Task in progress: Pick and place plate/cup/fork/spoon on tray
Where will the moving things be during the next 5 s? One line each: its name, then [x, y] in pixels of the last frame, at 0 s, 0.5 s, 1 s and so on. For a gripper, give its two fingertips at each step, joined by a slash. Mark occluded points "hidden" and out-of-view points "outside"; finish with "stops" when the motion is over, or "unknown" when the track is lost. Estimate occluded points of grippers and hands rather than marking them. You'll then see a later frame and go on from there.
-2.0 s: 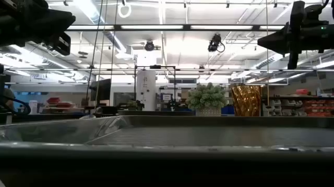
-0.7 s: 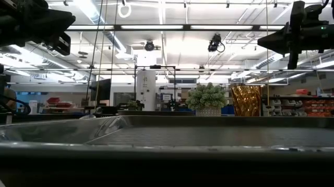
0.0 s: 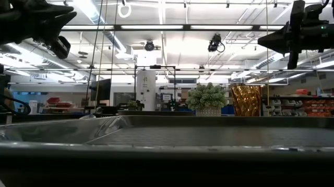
amber faceted cup: [246, 102] [246, 102] [246, 102] [246, 102] [246, 102] [246, 102] [246, 102] [246, 102] [242, 102] [235, 101] [235, 101]
robot's left gripper: [77, 13]/[74, 9] [92, 35]/[92, 33] [105, 40]/[105, 38] [130, 42]/[130, 41] [167, 47]/[168, 46] [203, 59]/[205, 57] [214, 73]/[218, 68] [221, 80]/[224, 76] [220, 83]/[223, 80] [219, 88]/[222, 85] [216, 77]/[223, 72]
robot's right gripper: [258, 41]/[258, 43] [257, 34]/[257, 36] [252, 31]/[252, 33] [242, 48]/[242, 49] [246, 49]/[247, 49] [259, 55]/[259, 55] [256, 74]/[256, 74] [256, 88]/[256, 88] [249, 97]/[249, 97] [245, 96]/[245, 96] [248, 90]/[249, 90]

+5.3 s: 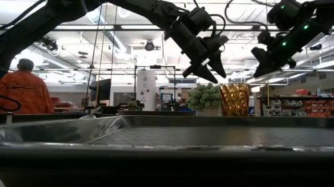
amber faceted cup: [235, 101] [236, 101] [237, 101] [237, 101] [235, 101] [233, 100] [234, 90] [255, 73] [287, 60] [297, 70] [289, 88]
robot's left gripper: [218, 83]/[226, 78] [213, 89]/[220, 86] [217, 86]/[224, 83] [218, 89]/[226, 86] [218, 89]/[225, 87] [217, 92]/[219, 91] [217, 80]/[217, 80] [237, 66]/[237, 66] [263, 56]/[263, 56] [272, 66]/[273, 66] [265, 75]/[266, 75]
robot's right gripper: [255, 75]/[255, 75] [254, 68]/[254, 68] [256, 66]/[256, 66] [254, 65]/[255, 65] [254, 65]/[254, 65] [254, 65]/[254, 65] [256, 62]/[257, 62] [260, 62]/[260, 62] [257, 61]/[257, 61] stops

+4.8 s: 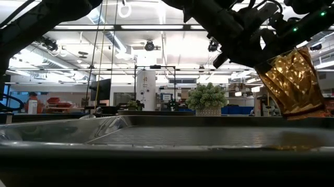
amber faceted cup: [291, 84] [284, 94] [289, 94] [292, 97] [292, 97] [295, 97] [302, 97] [308, 98] stops
robot's left gripper: [268, 70]/[268, 70] [262, 77]/[263, 76] [265, 74]/[269, 71] [270, 57]/[275, 53] [255, 81]/[258, 78] [274, 100]/[280, 98] [280, 91]/[286, 90] [277, 82]/[282, 81] [235, 91]/[236, 92] [212, 63]/[212, 63] [189, 48]/[189, 48]
robot's right gripper: [256, 60]/[256, 60] [256, 60]/[256, 60] [256, 60]/[256, 60] [256, 60]/[256, 60] [256, 60]/[256, 60] [256, 60]/[256, 60] [256, 60]/[256, 60] [255, 60]/[256, 60] [249, 53]/[249, 53] [239, 34]/[239, 35] [231, 31]/[231, 31]

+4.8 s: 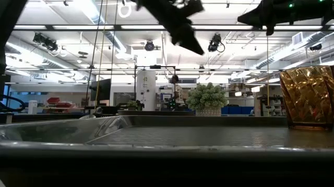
dark round plate: [156, 115] [156, 115] [156, 115] [156, 115] [156, 115] [156, 115] [156, 115] [156, 115] [153, 115] [150, 112] [158, 90]
robot's left gripper: [202, 52]/[202, 52] [169, 49]/[169, 49] [145, 39]/[145, 39] [129, 38]/[129, 38] [130, 65]/[132, 62] [118, 99]/[123, 95] [121, 108]/[127, 106] [117, 116]/[123, 114] [120, 115]/[123, 114] [126, 111]/[126, 111] [140, 98]/[140, 98]
robot's right gripper: [238, 20]/[238, 20] [217, 38]/[217, 38] [193, 49]/[193, 49] [175, 50]/[175, 50] [184, 43]/[184, 43] [193, 44]/[193, 44] [192, 42]/[192, 42] [191, 40]/[191, 40] [190, 38]/[190, 38] [190, 38]/[190, 38] [198, 39]/[198, 39]

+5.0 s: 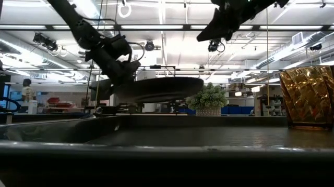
dark round plate: [158, 90] [198, 99] [238, 108] [264, 113] [279, 117] [284, 119] [290, 121] [290, 121] [290, 121] [308, 121] [319, 121]
robot's left gripper: [140, 98]/[140, 98] [158, 87]/[158, 87] [187, 95]/[187, 94] [215, 111]/[215, 111] [227, 108]/[227, 108] [237, 111]/[240, 109] [217, 94]/[221, 91] [181, 106]/[180, 103] [173, 122]/[176, 118] [206, 130]/[213, 128] [228, 117]/[237, 114]
robot's right gripper: [198, 39]/[198, 39] [217, 35]/[217, 35] [224, 29]/[224, 29] [224, 28]/[224, 28] [224, 28]/[224, 28] [224, 26]/[224, 26] [224, 26]/[224, 26] [223, 24]/[223, 24] [222, 22]/[222, 22] stops

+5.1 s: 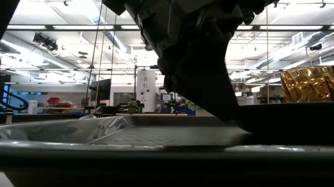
robot's left gripper: [226, 118]/[235, 115] [181, 107]/[185, 106] [133, 104]/[135, 108] [128, 71]/[128, 77] [105, 64]/[104, 71] [96, 78]/[97, 78] [102, 92]/[108, 91] [101, 108]/[111, 106] [95, 115]/[105, 114] [96, 120]/[106, 120] [94, 126]/[103, 126]
robot's right gripper: [222, 20]/[222, 20] [222, 21]/[222, 21] [221, 25]/[221, 25] [218, 24]/[218, 24] [217, 21]/[217, 22] [213, 22]/[213, 22] [203, 28]/[203, 28] [205, 36]/[205, 36] [204, 30]/[204, 30] [203, 26]/[203, 27] [203, 25]/[203, 25]

